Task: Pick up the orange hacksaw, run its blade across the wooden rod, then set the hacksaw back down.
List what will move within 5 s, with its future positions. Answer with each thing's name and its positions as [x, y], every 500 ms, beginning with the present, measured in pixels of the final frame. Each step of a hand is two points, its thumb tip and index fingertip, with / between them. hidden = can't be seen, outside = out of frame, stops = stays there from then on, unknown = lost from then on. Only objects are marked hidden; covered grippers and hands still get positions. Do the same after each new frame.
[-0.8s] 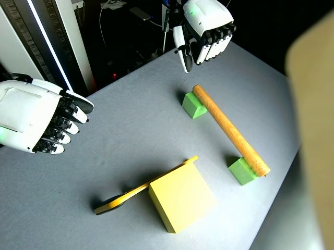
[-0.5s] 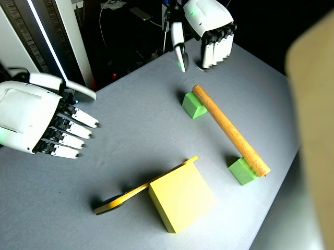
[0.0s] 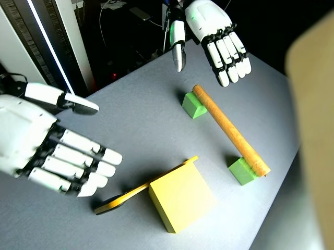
orange hacksaw: [145, 186] [145, 186] [145, 186] [145, 186] [144, 184] [143, 178] [141, 168] [152, 146] [188, 123] [214, 111] [220, 110]
left robot hand: [98, 109]/[121, 159] [97, 146]/[118, 200] [110, 167]/[129, 220] [125, 175]/[144, 224] [128, 178]/[144, 217] [127, 177]/[137, 198] [125, 170]/[132, 179] [133, 142]/[147, 159] [170, 118]/[190, 139] [200, 107]/[221, 126] [208, 108]/[226, 126]
right robot hand: [179, 71]/[225, 85] [172, 74]/[211, 92] [169, 76]/[205, 95] [168, 78]/[202, 95] [165, 79]/[199, 96] [162, 79]/[196, 96] [160, 79]/[193, 96] stops

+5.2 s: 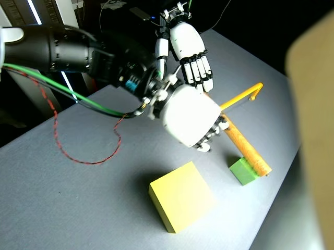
orange hacksaw: [222, 110] [207, 119] [215, 112] [208, 118] [191, 122] [177, 119] [162, 116] [142, 117] [136, 140] [137, 151] [137, 153]
left robot hand: [211, 109]/[228, 126] [197, 115]/[218, 135] [206, 110]/[225, 127] [199, 114]/[219, 132] [181, 116]/[202, 137] [166, 112]/[187, 134] [151, 108]/[172, 131] [127, 114]/[140, 135] [121, 140]/[130, 155] [114, 150]/[126, 175] [109, 144]/[117, 169]
right robot hand: [161, 80]/[193, 97] [161, 79]/[193, 97] [161, 80]/[193, 97] [161, 80]/[193, 97] [161, 80]/[193, 97] [161, 80]/[193, 97] [161, 80]/[194, 97] [162, 78]/[195, 96] [166, 76]/[201, 96] [165, 74]/[203, 98] [164, 77]/[192, 92]

